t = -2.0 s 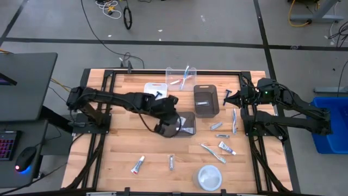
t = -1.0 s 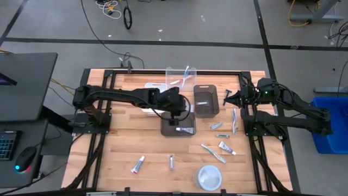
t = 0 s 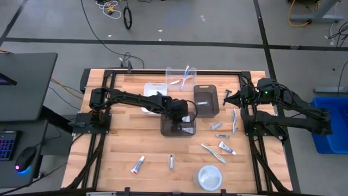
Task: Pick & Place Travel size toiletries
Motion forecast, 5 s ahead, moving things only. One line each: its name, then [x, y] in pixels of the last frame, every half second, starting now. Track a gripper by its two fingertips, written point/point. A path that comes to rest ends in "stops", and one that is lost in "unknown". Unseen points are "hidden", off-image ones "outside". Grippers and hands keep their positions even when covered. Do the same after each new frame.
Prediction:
robot's left gripper: [182, 118]/[182, 121] [182, 116]/[183, 122] [178, 116]/[179, 123] [171, 118]/[171, 125] [164, 124]/[163, 132] [154, 135]/[153, 143] [146, 145]/[145, 153] [136, 152]/[140, 158] [134, 155]/[141, 161] [135, 155]/[143, 161] [138, 158]/[146, 164]

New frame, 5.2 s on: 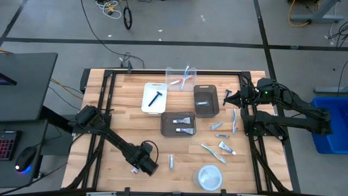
white toothpaste tube with red mark: [138, 165] [138, 165] [137, 164] [141, 151] hidden hidden hidden hidden hidden hidden [176, 132]
robot's left gripper: [139, 159]/[147, 165] [140, 161]/[145, 165] [141, 161]/[145, 163] [144, 150]/[147, 153] [155, 134]/[158, 138] [163, 131]/[164, 135] [168, 127]/[169, 130] [181, 117]/[182, 120] [179, 117]/[181, 120] [181, 114]/[183, 120] [178, 112]/[180, 119]

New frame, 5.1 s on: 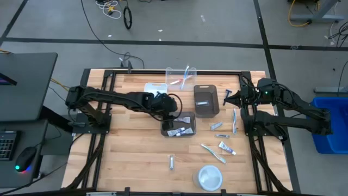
robot's left gripper: [175, 111]/[177, 117] [164, 106]/[164, 109] [160, 111]/[160, 112] [159, 114]/[159, 114] [148, 115]/[148, 115] [144, 115]/[144, 115] [143, 118]/[143, 119] [153, 129]/[153, 129] [164, 141]/[164, 141] [170, 145]/[168, 148] [173, 150]/[166, 154]

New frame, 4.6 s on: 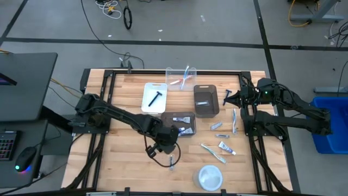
robot's left gripper: [171, 146]/[168, 149] [172, 150]/[165, 154] [173, 152]/[166, 157] [179, 155]/[171, 159] [178, 156]/[170, 160] [178, 158]/[170, 160] [177, 159]/[170, 161] [173, 159]/[166, 161] [171, 160]/[168, 160] stops

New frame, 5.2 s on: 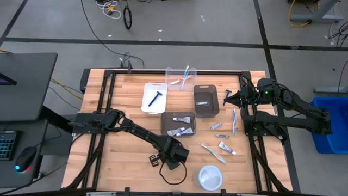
silver nail clipper: hidden hidden hidden [165, 135] [169, 126] [175, 116] [177, 109] [178, 107] [179, 107] [180, 104] [181, 101]
robot's left gripper: [168, 158]/[166, 159] [169, 153]/[168, 154] [166, 147]/[164, 149] [162, 135]/[161, 137] [166, 125]/[165, 127] [171, 115]/[171, 117] [174, 109]/[174, 111] [175, 108]/[175, 110] [175, 108]/[175, 110] [177, 106]/[177, 107] [179, 103]/[179, 104]
robot's right gripper: [224, 101]/[224, 100] [224, 101]/[224, 100] [224, 101]/[224, 100] [224, 101]/[224, 100] [224, 101]/[224, 100] [224, 101]/[224, 100] [224, 100]/[224, 99] [224, 89]/[224, 89] [222, 86]/[222, 85] [208, 87]/[208, 86] [200, 91]/[199, 86]

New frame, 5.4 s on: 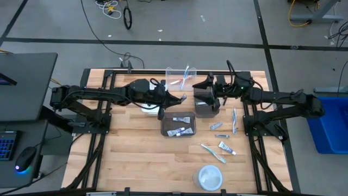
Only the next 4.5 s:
silver nail clipper: [182, 99] [182, 99] [182, 99] [183, 99] [183, 99] [183, 99] [184, 99] [189, 96] [194, 96] [203, 97]
robot's left gripper: [181, 100]/[181, 102] [181, 99]/[181, 101] [181, 99]/[181, 101] [181, 99]/[181, 101] [181, 100]/[181, 101] [181, 99]/[181, 102] [179, 96]/[179, 104] [167, 93]/[167, 99] [166, 95]/[166, 97] [166, 96]/[166, 97]
robot's right gripper: [194, 96]/[192, 87] [187, 100]/[185, 91] [182, 101]/[180, 92] [181, 103]/[180, 97] [181, 102]/[180, 99] [181, 101]/[180, 99] [182, 101]/[182, 99] [188, 97]/[187, 95] [192, 98]/[192, 96] [202, 99]/[202, 97]

